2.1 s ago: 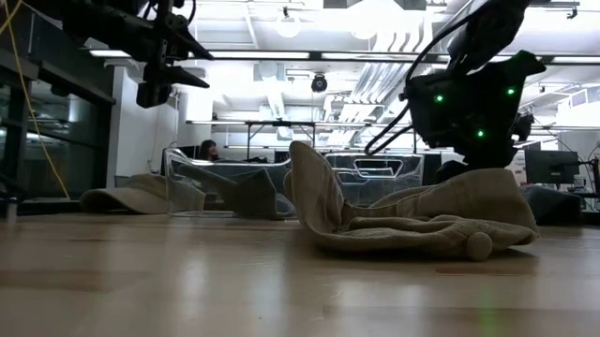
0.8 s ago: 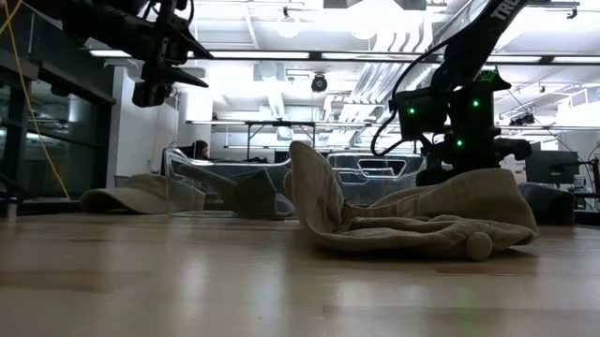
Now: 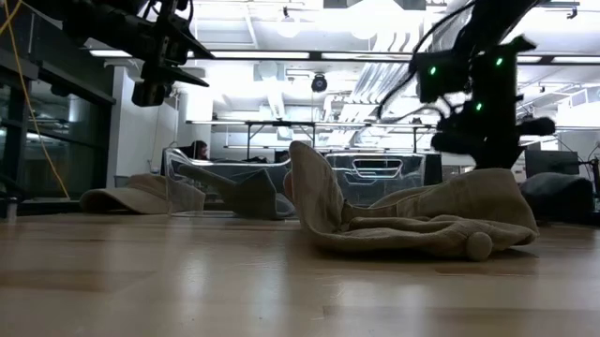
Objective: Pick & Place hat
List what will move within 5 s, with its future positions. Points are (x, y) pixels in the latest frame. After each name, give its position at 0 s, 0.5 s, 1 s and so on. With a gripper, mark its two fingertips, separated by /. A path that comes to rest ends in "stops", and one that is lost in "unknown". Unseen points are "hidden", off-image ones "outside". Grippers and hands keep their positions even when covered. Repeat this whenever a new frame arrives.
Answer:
dark blue-gray cap: (521, 194) (530, 176) (521, 163) (497, 117) (460, 59) (427, 14) hidden hidden hidden hidden hidden
robot's left gripper: (208, 79)/(214, 60) (208, 79)/(214, 60) (208, 80)/(214, 60) (210, 78)/(216, 58) (222, 59)/(226, 39) (245, 44)/(246, 24) (262, 10)/outside (268, 31)/outside (292, 22)/outside outside outside
robot's right gripper: (496, 190)/(496, 190) (502, 152)/(502, 152) (500, 135)/(500, 135) (488, 103)/(489, 103) (460, 25)/(460, 25) outside outside outside outside stops

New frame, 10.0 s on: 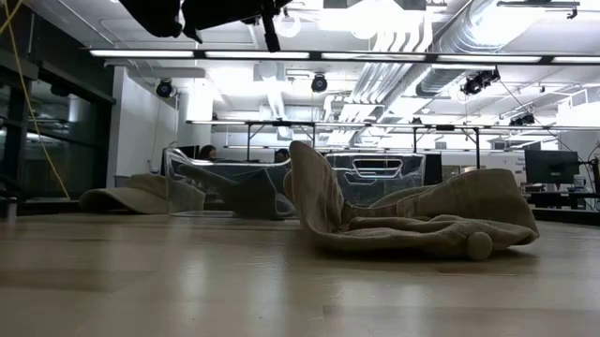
dark blue-gray cap: hidden (328, 2) (333, 7) (337, 13) (337, 28) (309, 64) (270, 103) (262, 131) (260, 151) (254, 158) (252, 160)
robot's left gripper: outside (315, 2)/(315, 2) (315, 18)/(315, 18) (316, 18)/(316, 18) (316, 19)/(316, 19) (294, 56)/(294, 56) (253, 92)/(253, 92) (243, 117)/(243, 117) (245, 144)/(245, 144) (230, 155)/(230, 155) (228, 157)/(230, 155)
robot's right gripper: outside outside outside (342, 14)/(342, 14) (362, 34)/(362, 34) (395, 15)/(395, 15) (422, 28)/(422, 28) stops

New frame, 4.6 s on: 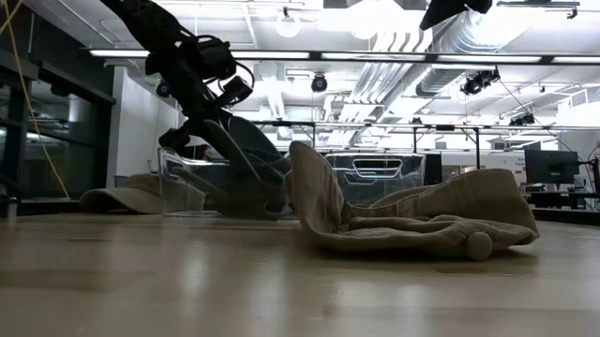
dark blue-gray cap: (253, 159) (251, 160) (246, 162) (241, 164) (238, 165) (238, 165) (238, 171) stops
robot's left gripper: (230, 155)/(230, 155) (226, 158)/(231, 155) (206, 164)/(222, 154) (193, 137)/(209, 132) (197, 127)/(203, 126) (239, 130)/(239, 130) (237, 163)/(237, 163) (234, 164)/(234, 164) (227, 142)/(227, 142) (197, 112)/(197, 112) (172, 94)/(172, 94)

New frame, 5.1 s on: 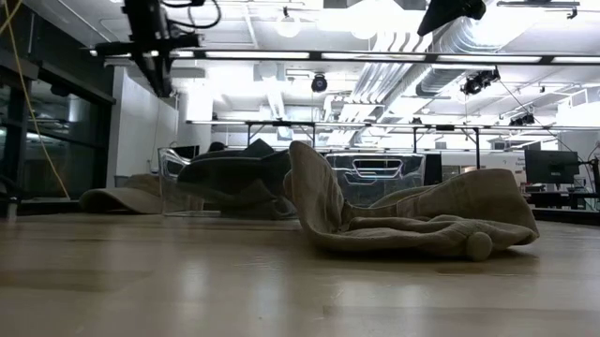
robot's left gripper: (165, 94)/(165, 94) (134, 129)/(134, 129) (133, 146)/(133, 146) (123, 170)/(124, 169) (100, 179)/(119, 169) (92, 184)/(116, 172) (98, 190)/(120, 179) (105, 200)/(125, 188) (117, 193)/(124, 187) (123, 187)/(123, 186) (123, 171)/(123, 171)

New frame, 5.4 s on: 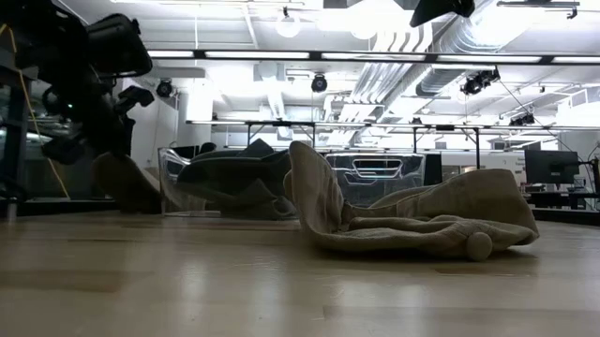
beige cap: (146, 186) (141, 178) (153, 148) (164, 118) (178, 90) (122, 170) (80, 195) stops
robot's left gripper: (128, 154)/(128, 154) (131, 135)/(132, 135) (136, 112)/(136, 112) (144, 74)/(144, 74) (164, 27)/(164, 27) (184, 26)/(184, 26) (185, 27)/(185, 27) (172, 45)/(172, 45) (131, 80)/(131, 80) (111, 128)/(119, 120) (89, 174)/(112, 167)
robot's right gripper: (410, 26)/(410, 26) (410, 26)/(410, 26) (409, 24)/(409, 24) (408, 23)/(408, 23) (404, 16)/(404, 16) (369, 17)/(369, 20) (352, 2)/(351, 7) (340, 9)/(339, 16) (337, 28)/(336, 34) (341, 37)/(339, 42) (351, 45)/(349, 50)

